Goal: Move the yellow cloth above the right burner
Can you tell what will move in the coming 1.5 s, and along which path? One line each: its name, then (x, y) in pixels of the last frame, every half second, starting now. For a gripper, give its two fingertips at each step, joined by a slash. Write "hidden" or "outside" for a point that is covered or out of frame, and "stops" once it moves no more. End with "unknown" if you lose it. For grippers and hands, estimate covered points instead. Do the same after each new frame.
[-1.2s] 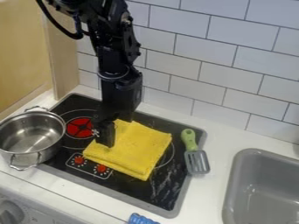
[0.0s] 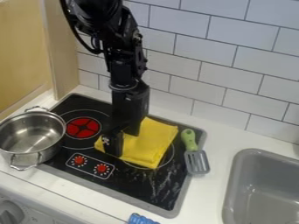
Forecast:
yellow cloth: (139, 141) (147, 131) (149, 129) (149, 129)
black robot gripper: (116, 157)/(134, 136) (127, 145)/(144, 126) (130, 142)/(146, 124) (129, 131)/(146, 113)

